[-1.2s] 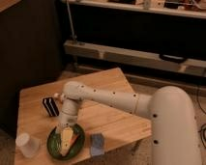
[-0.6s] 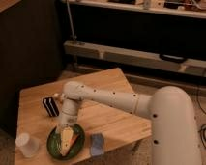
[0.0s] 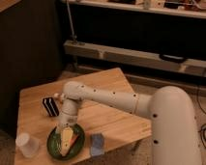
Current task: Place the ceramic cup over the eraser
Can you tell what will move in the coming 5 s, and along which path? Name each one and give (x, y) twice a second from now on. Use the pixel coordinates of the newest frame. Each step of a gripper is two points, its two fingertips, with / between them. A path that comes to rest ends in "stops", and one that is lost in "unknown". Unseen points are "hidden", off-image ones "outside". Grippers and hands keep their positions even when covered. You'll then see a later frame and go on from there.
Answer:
white cup: (28, 145) (28, 145) (28, 145) (28, 145) (28, 145) (28, 145) (27, 145) (27, 145) (27, 143) (27, 136) (27, 130)
robot's right gripper: (58, 136)/(65, 153) (58, 136)/(65, 153) (58, 133)/(64, 153) (52, 122)/(57, 148) (47, 119)/(56, 140) (37, 124)/(49, 144) (31, 125)/(43, 144) (24, 136)/(38, 154) (22, 143)/(32, 156) (24, 148)/(25, 150) (26, 139)/(27, 141)

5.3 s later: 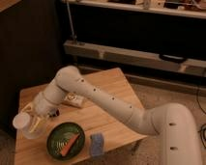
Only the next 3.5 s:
white cup: (27, 126) (33, 111) (39, 96) (45, 84) (50, 88) (48, 90) (45, 95) (47, 101)
robot's right gripper: (29, 126)/(30, 128) (38, 98)/(39, 100) (37, 82)/(38, 84) (47, 84)/(47, 85) (51, 89)/(51, 90) (48, 91)/(48, 92) (44, 95)/(45, 98) (44, 95)/(49, 109)

